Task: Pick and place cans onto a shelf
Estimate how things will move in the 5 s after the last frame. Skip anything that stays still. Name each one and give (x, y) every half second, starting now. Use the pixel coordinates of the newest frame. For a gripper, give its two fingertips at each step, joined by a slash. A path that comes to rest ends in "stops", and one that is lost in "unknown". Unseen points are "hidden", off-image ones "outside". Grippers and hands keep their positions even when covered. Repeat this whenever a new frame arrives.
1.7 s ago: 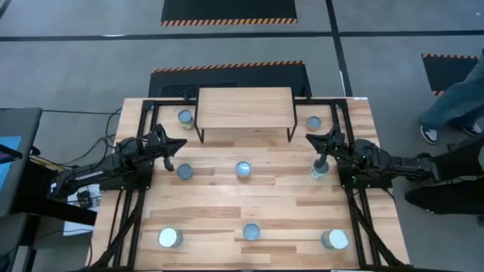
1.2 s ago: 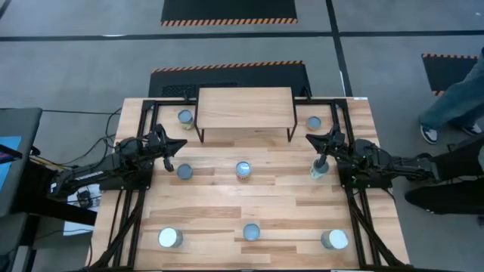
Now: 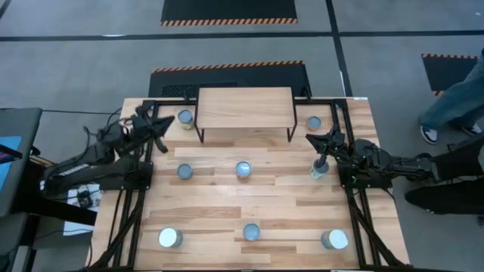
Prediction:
green-label can: (186, 119) (186, 119) (186, 119) (186, 119) (186, 119) (184, 119) (177, 99) (186, 83) (213, 86) (216, 87) (216, 87)
robot's left gripper: (176, 117)/(176, 117) (176, 107)/(176, 107) (173, 125)/(173, 125) (179, 116)/(179, 120) (183, 114)/(184, 121) (184, 118)/(185, 122) (172, 105)/(172, 106) (183, 79)/(183, 79) (214, 87)/(214, 87) (216, 88)/(216, 88) (218, 89)/(218, 89)

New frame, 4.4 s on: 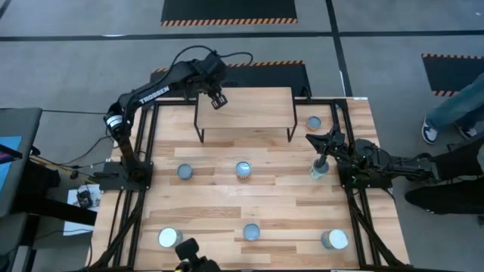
robot's left gripper: (217, 88)/(217, 88) (217, 88)/(217, 89) (218, 87)/(218, 87) (219, 86)/(219, 86) (219, 86)/(219, 86) (219, 85)/(220, 86) (221, 88)/(221, 88) (222, 86)/(224, 89) (221, 79)/(223, 85) (232, 126)/(232, 126) (211, 143)/(211, 144)

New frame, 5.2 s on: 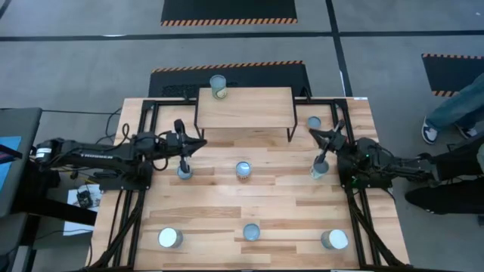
short yellow-label can: (313, 124) (313, 124) (313, 124) (313, 124) (313, 124) (313, 124) (316, 126) (318, 146) (289, 151) (261, 132) (246, 107)
pale-label can with grey lid: (319, 168) (319, 168) (319, 168) (319, 168) (319, 168) (319, 168) (319, 168) (318, 173) (315, 180) stops
robot's right gripper: (309, 130)/(310, 128) (320, 116)/(322, 115) (319, 125)/(321, 125) (321, 122)/(327, 122) (315, 122)/(322, 125) (315, 125)/(318, 126) (319, 123)/(320, 123) (331, 142)/(332, 142) (287, 160)/(287, 159) (255, 100)/(255, 100) (241, 85)/(242, 84)

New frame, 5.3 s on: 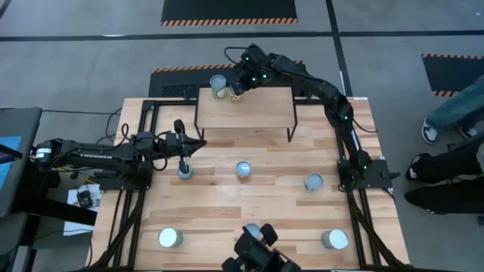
robot's right gripper: (241, 86)/(241, 86) (243, 84)/(243, 84) (245, 85)/(245, 85) (244, 86)/(245, 85) (242, 86)/(246, 85) (245, 81)/(247, 79) (239, 102)/(239, 102) (245, 149)/(246, 147) (241, 176)/(241, 168) (243, 177)/(242, 170) (244, 176)/(244, 176)

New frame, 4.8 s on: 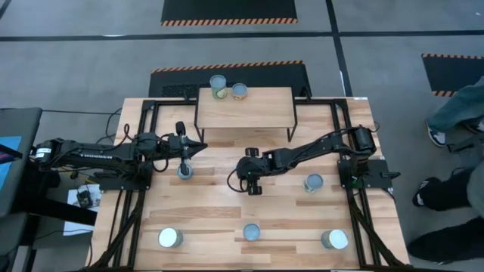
orange-label can: hidden (245, 151) (249, 104) (256, 94) stops
robot's left gripper: (208, 145)/(208, 145) (208, 145)/(208, 145) (208, 145)/(208, 145) (208, 144)/(208, 145) (208, 144)/(208, 145) (208, 144)/(208, 145) (208, 145)/(208, 146) (208, 145)/(208, 146) (208, 145)/(208, 146) (208, 157)/(208, 157) (208, 159)/(208, 159)
robot's right gripper: (243, 174)/(243, 173) (242, 166)/(242, 166) (248, 108)/(248, 107) (254, 98)/(254, 98) (255, 96)/(255, 95) (254, 95)/(255, 91) (255, 88)/(255, 88) (261, 126)/(261, 125) (269, 179)/(269, 179) (296, 204)/(296, 204) (313, 219)/(313, 219)

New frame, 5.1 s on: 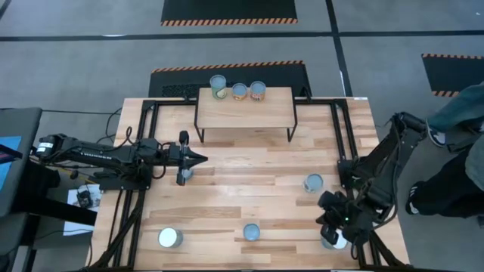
tall can with shiny lid: (334, 240) (334, 240) hidden hidden hidden (274, 200) hidden (267, 164) stops
robot's right gripper: (316, 222)/(316, 222) (327, 239)/(328, 239) (330, 248)/(336, 242) (328, 240)/(332, 237) (320, 230)/(320, 230) (284, 200)/(284, 200) (271, 173)/(271, 172) (272, 170)/(272, 169) (276, 168)/(276, 162) (264, 178)/(264, 177) (260, 173)/(262, 169)

